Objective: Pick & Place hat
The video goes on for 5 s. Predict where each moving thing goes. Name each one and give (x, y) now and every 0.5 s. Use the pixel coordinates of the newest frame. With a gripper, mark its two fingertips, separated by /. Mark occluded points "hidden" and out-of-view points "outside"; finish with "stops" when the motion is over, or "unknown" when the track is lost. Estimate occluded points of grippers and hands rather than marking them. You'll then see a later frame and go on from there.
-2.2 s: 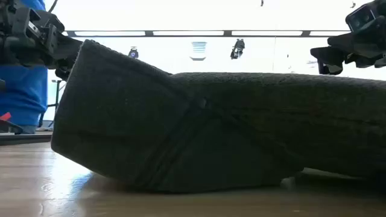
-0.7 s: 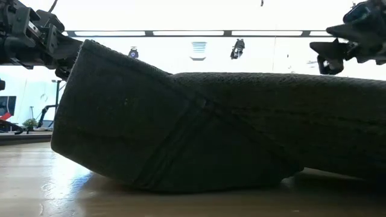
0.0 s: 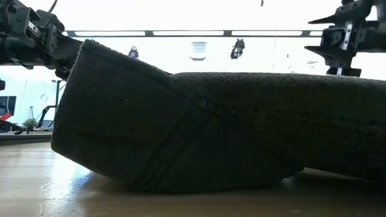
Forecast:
dark navy baseball cap: hidden hidden hidden hidden (345, 93) (302, 47) (257, 46) (239, 88) hidden hidden hidden
dark grey-green visor hat: (214, 122) (214, 122) (214, 122) (216, 122) (219, 121) (208, 118) (208, 118) (208, 118) (208, 118) (208, 118) (212, 94)
robot's left gripper: (98, 57)/(94, 51) (98, 58)/(94, 52) (98, 58)/(94, 52) (98, 59)/(94, 53) (98, 59)/(94, 53) (98, 59)/(94, 53) (98, 59)/(94, 53) (98, 59)/(94, 53) (98, 54)/(95, 46) (98, 44)/(95, 31) (93, 51)/(91, 38)
robot's right gripper: (307, 25)/(304, 46) (351, 55)/(342, 67) outside/(348, 94) (332, 131)/(309, 118) (308, 130)/(307, 129) (284, 4)/(284, 4) (244, 8)/(244, 8) (236, 73)/(236, 73) (233, 29)/(236, 40) (285, 51)/(283, 68) (282, 116)/(273, 126)

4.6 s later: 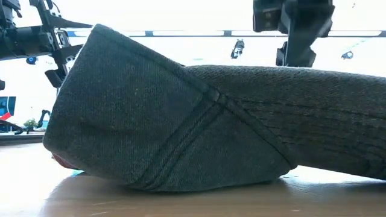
dark grey-green visor hat: (208, 118) (213, 88) (218, 59) (227, 44) (251, 83) (258, 105) (261, 107) stops
pink visor hat: (144, 137) (144, 137) (144, 136) (145, 136) (145, 136) (145, 136) (145, 136) (145, 136) (145, 136) (149, 137) (160, 127)
robot's left gripper: (98, 44)/(95, 31) (92, 55)/(91, 42) (92, 60)/(91, 46) (92, 60)/(92, 47) (96, 63)/(96, 50) (97, 64)/(97, 52) (92, 69)/(93, 56) (66, 124)/(74, 113) (89, 122)/(95, 111) (92, 122)/(97, 110) (119, 105)/(122, 90)
robot's right gripper: (288, 67)/(285, 83) (273, 121)/(265, 130) (291, 109)/(290, 111) (266, 13)/(267, 13) (273, 64)/(273, 64) (261, 77)/(267, 76) (250, 27)/(258, 36) (291, 45)/(296, 59) (280, 63)/(288, 78) (243, 114)/(258, 129) (217, 144)/(235, 154)

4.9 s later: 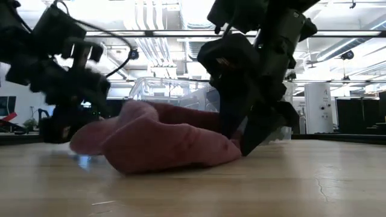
pink visor hat: (159, 138) (164, 84) (168, 29) (169, 65) (169, 113) (166, 113) stops
robot's left gripper: (108, 118)/(112, 104) (136, 77)/(137, 76) outside (143, 33)/(143, 33) (153, 60)/(162, 54) (133, 3)/outside (121, 10)/outside (103, 64)/(98, 48) (104, 53)/(99, 36) (98, 50)/(91, 42) (98, 63)/(92, 54)
robot's right gripper: (222, 145)/(240, 156) (222, 125)/(237, 137) (258, 10)/(267, 29) (255, 4)/(265, 19) (250, 18)/(260, 31) (269, 8)/(275, 15) (282, 31)/(288, 41) (294, 45)/(296, 58) (303, 85)/(305, 92) (311, 110)/(312, 113) (310, 107)/(311, 110)

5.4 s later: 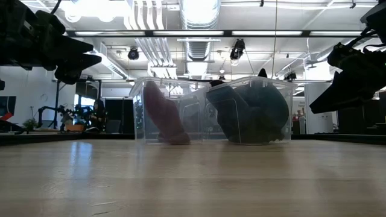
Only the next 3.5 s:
robot's right gripper: (310, 107)/(311, 111) (312, 76)/(307, 87) (331, 7)/(310, 23) (322, 39)/(305, 49) (321, 44)/(305, 52) stops

